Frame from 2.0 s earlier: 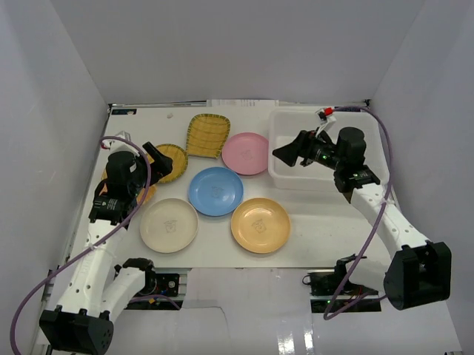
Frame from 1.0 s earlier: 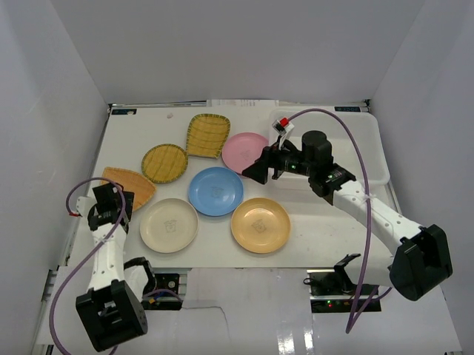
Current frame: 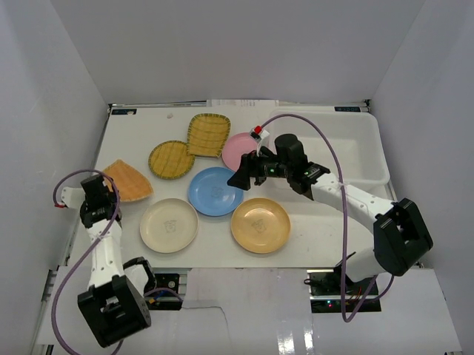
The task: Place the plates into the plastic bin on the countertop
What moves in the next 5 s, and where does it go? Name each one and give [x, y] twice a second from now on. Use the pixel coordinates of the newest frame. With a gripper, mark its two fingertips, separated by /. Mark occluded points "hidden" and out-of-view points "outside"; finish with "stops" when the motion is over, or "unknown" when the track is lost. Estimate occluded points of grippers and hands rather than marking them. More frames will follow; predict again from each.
orange fan-shaped woven plate: [126, 182] [142, 121] [205, 148] [214, 144] [216, 145] [220, 143] [227, 127] [269, 128] [311, 138] [322, 145] [323, 153]
yellow squarish woven plate: [207, 135] [207, 135] [207, 135] hidden hidden [204, 123] [224, 77] [319, 140] [317, 150] [317, 154] [313, 156]
robot's left gripper: [110, 198]/[110, 198] [126, 141]/[126, 141] [180, 153]/[180, 153] [185, 148]/[185, 148] [188, 148]/[188, 148] [190, 146]/[190, 146] [195, 130]/[195, 130] [242, 130]/[242, 130] [283, 134]/[283, 134] [297, 139]/[297, 139] [298, 143]/[317, 140]
robot's right gripper: [227, 182]/[239, 174] [220, 139]/[223, 138] [218, 121]/[234, 119] [220, 123]/[232, 124] [220, 125]/[223, 125] [219, 114]/[219, 114] [250, 63]/[250, 64] [346, 134]/[346, 135] [341, 145]/[346, 151] [370, 124]/[378, 135] [332, 122]/[346, 129]

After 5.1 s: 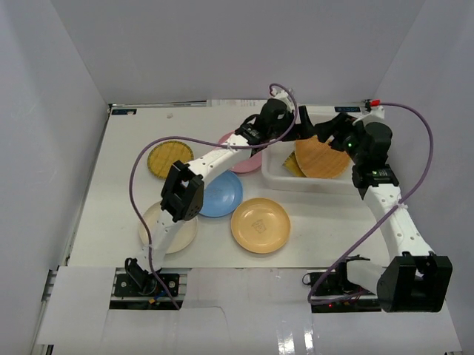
yellow round woven plate: [171, 160] [171, 160] [171, 160] [168, 159] [168, 152] [215, 120] [286, 130] [318, 153] stops
orange plastic plate: [261, 226] [261, 226] [261, 226] [262, 223] [272, 203] [312, 126] [320, 155] stops
pink plastic plate: [240, 152] [240, 152] [240, 152] [240, 152] [240, 152] [240, 152] [240, 152] [240, 152] [240, 152] [239, 150] [223, 131]
robot's left gripper: [295, 133]/[315, 131] [147, 148]/[162, 135] [147, 183]/[157, 167] [155, 172]/[156, 171] [142, 164]/[142, 164] [194, 124]/[194, 124] [267, 126]/[267, 126] [291, 148]/[310, 145] [204, 126]/[218, 119] [215, 154]/[223, 151] [199, 141]/[199, 141]
robot's right gripper: [316, 125]/[331, 130] [272, 184]/[281, 182] [283, 220]/[298, 222] [284, 224]/[289, 224] [290, 203]/[290, 203] [342, 133]/[342, 133] [357, 136]/[372, 148] [345, 118]/[359, 125] [273, 149]/[286, 145] [236, 192]/[246, 184] [218, 207]/[228, 193]

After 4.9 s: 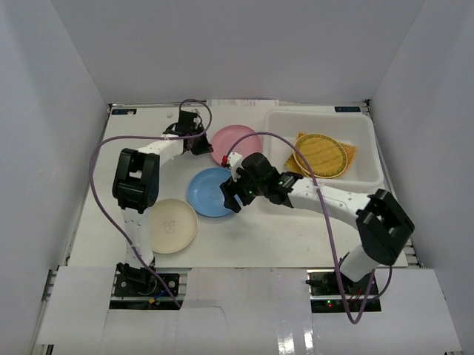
pink plastic plate: [236, 146] [192, 94] [191, 98] [181, 71] [217, 82] [278, 116] [321, 136] [325, 145] [327, 149] stops
blue plastic plate: [216, 192] [214, 192] [223, 189] [227, 142] [306, 127] [321, 144] [327, 152] stops
cream plastic plate: [169, 226] [169, 226] [169, 226] [169, 226] [169, 226] [169, 226] [169, 226] [169, 226] [169, 226] [176, 219] [250, 152]
robot's left gripper: [211, 149]/[211, 149] [167, 110]/[167, 110] [166, 113]/[166, 113] [150, 86]/[150, 86] [202, 97]/[202, 97] [248, 126]/[248, 126] [296, 136]/[296, 136] [272, 129]/[295, 129] [146, 135]/[169, 132] [160, 179]/[184, 177] [167, 178]/[191, 178]
robot's right gripper: [224, 205]/[236, 192] [214, 226]/[218, 211] [214, 211]/[214, 211] [212, 170]/[212, 170] [293, 144]/[293, 144] [320, 136]/[335, 137] [358, 122]/[358, 122] [284, 140]/[293, 139] [202, 195]/[216, 189] [189, 218]/[198, 214] [219, 166]/[219, 166]

